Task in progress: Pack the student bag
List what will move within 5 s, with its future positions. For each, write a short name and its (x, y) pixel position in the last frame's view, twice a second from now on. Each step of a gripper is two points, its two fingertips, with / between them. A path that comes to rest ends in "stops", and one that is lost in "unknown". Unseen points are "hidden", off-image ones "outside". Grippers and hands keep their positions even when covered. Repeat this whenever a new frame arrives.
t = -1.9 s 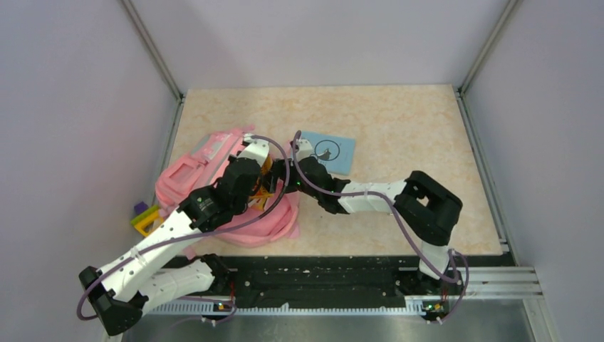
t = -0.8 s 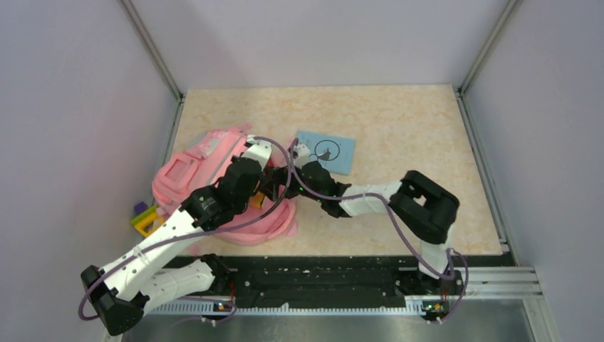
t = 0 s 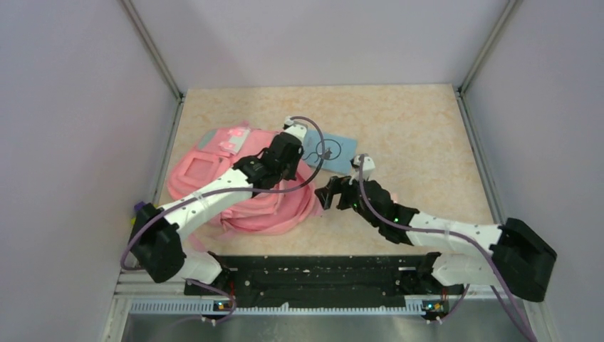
pink backpack: (243, 180) (256, 177) (262, 176) (263, 175) (263, 174) (262, 173) (259, 169) (259, 166) (264, 162) stops
light blue book: (327, 151) (331, 150) (332, 150) (332, 150) (332, 150) (332, 150) (332, 150) (332, 147) (330, 136) (328, 129) (328, 129)
robot's left gripper: (291, 166)/(292, 167) (303, 156)/(327, 168) (239, 169)/(265, 168) (219, 169)/(245, 163) (212, 170)/(239, 164) (214, 177)/(240, 169) (214, 186)/(237, 173) (219, 199)/(239, 184) (222, 204)/(238, 186) (225, 202)/(238, 189) (226, 201)/(232, 195)
robot's right gripper: (316, 190)/(338, 185) (317, 197)/(336, 188) (264, 240)/(277, 226) (235, 246)/(247, 233) (240, 235)/(251, 226) (239, 228)/(247, 222) (235, 219)/(238, 216) (261, 207)/(262, 206) (264, 206)/(270, 202) (258, 207)/(265, 201) (260, 211)/(269, 204)

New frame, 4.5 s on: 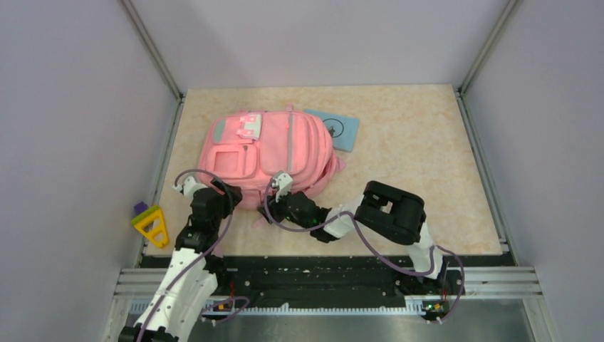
pink backpack: (267, 159) (267, 159) (267, 159) (267, 159) (267, 159) (267, 159) (264, 156) (258, 154) stops
robot's left gripper: (225, 202)/(238, 189) (226, 201)/(232, 194) (228, 199)/(228, 199) (228, 198)/(228, 198) (227, 198)/(227, 198) (227, 198)/(227, 198) (221, 188)/(221, 188) (208, 176)/(208, 176) (207, 179)/(225, 167) (245, 201)/(260, 191) (255, 199)/(267, 187)
robot's right gripper: (258, 207)/(265, 201) (260, 211)/(269, 204) (261, 210)/(269, 205) (261, 214)/(272, 208) (259, 214)/(267, 210) (263, 208)/(264, 207) (283, 206)/(283, 205) (313, 194)/(313, 194) (310, 196)/(310, 196) stops

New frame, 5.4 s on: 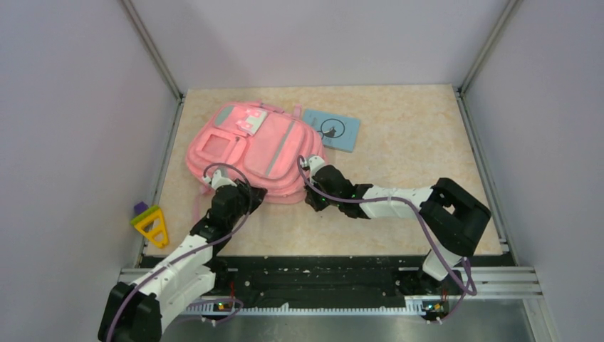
pink backpack: (255, 152) (250, 153) (241, 156) (238, 159) (236, 159) (236, 159) (235, 159) (236, 168) (235, 178) (234, 183) (234, 183)
robot's left gripper: (262, 192)/(265, 189) (245, 189)/(245, 189) (228, 191)/(229, 190) (245, 178)/(260, 178) (291, 178)/(307, 188) (285, 177)/(298, 184) (287, 183)/(287, 183) (273, 199)/(273, 199) (254, 216)/(262, 218) (272, 186)/(294, 193) (279, 180)/(303, 192)
robot's right gripper: (307, 199)/(307, 199) (317, 182)/(318, 181) (307, 167)/(307, 166) (312, 174)/(312, 174) (312, 176)/(313, 176) (313, 176)/(313, 176) (308, 173)/(308, 173) (306, 160)/(306, 160) (298, 166)/(298, 165) stops

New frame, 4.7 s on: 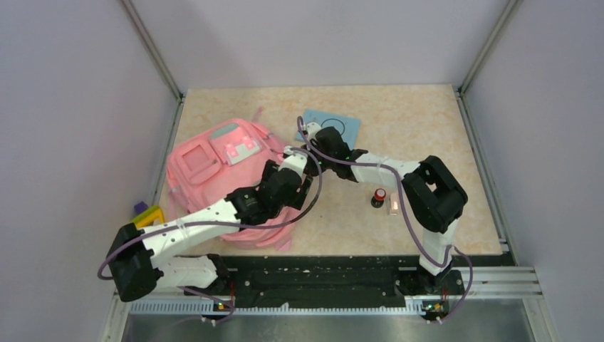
pink backpack: (234, 183) (233, 183) (231, 184) (232, 192) (233, 197) stops
robot's left gripper: (276, 181)/(300, 191) (280, 185)/(298, 195) (283, 197)/(283, 197) (270, 211)/(270, 211) (266, 214)/(270, 216) (269, 192)/(290, 198) (246, 181)/(271, 184) (245, 181)/(269, 186) (261, 185)/(262, 185) (262, 184)/(262, 184) (263, 177)/(263, 177)
robot's right gripper: (300, 169)/(301, 169) (301, 169)/(301, 169) (299, 170)/(299, 170) (288, 168)/(288, 168) (295, 171)/(305, 165) (306, 175)/(322, 165) (282, 188)/(289, 174) (274, 182)/(278, 172) (277, 183)/(277, 182) (284, 184)/(284, 184) (291, 208)/(292, 208)

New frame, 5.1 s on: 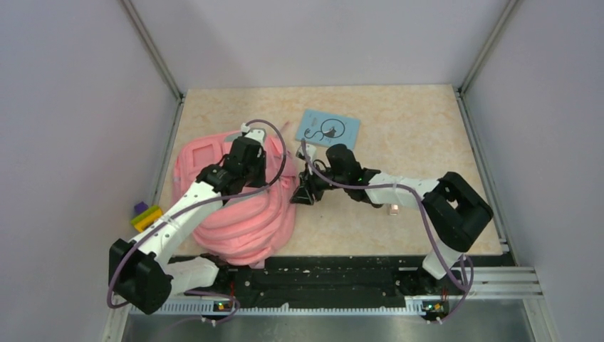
pink backpack: (235, 196) (235, 196) (235, 196) (235, 196) (236, 195) (248, 178) (260, 168) (264, 166) stops
light blue book: (328, 130) (328, 130) (328, 130) (328, 130) (328, 130) (330, 130) (338, 128) stops
robot's left gripper: (263, 177)/(263, 177) (265, 177)/(265, 177) (264, 177)/(264, 177) (264, 177)/(264, 177) (266, 176)/(266, 176) (280, 162)/(280, 162) (281, 144)/(297, 143) (224, 174)/(243, 165) (216, 183)/(227, 175) (226, 179)/(226, 179) (232, 182)/(232, 182)
robot's right gripper: (290, 200)/(294, 194) (280, 182)/(284, 171) (279, 182)/(279, 180) (282, 186)/(282, 186) (281, 213)/(281, 212) (279, 209)/(279, 209) (284, 198)/(284, 198) (284, 198)/(284, 198) (284, 199)/(284, 199) (284, 199)/(284, 199) (258, 205)/(259, 204)

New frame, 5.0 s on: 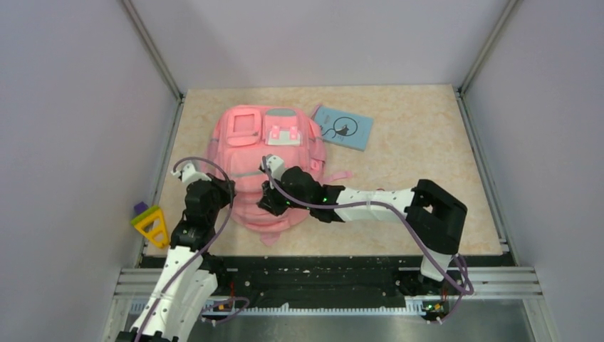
pink backpack: (266, 167) (267, 167) (267, 167) (267, 167) (267, 167) (271, 167) (279, 165) stops
robot's left gripper: (232, 182)/(233, 182) (239, 193)/(254, 189) (258, 213)/(271, 211) (260, 212)/(269, 210) (263, 210)/(263, 210) (249, 201)/(249, 201) (235, 187)/(235, 187) (238, 186)/(238, 186) (243, 187)/(243, 187) stops
robot's right gripper: (258, 205)/(259, 204) (274, 194)/(284, 185) (300, 192)/(313, 185) (297, 196)/(309, 191) (292, 201)/(300, 199) (312, 185)/(312, 185) (327, 177)/(329, 176) (324, 176)/(332, 176) (304, 184)/(312, 186) (305, 192)/(313, 194) (301, 187)/(309, 189)

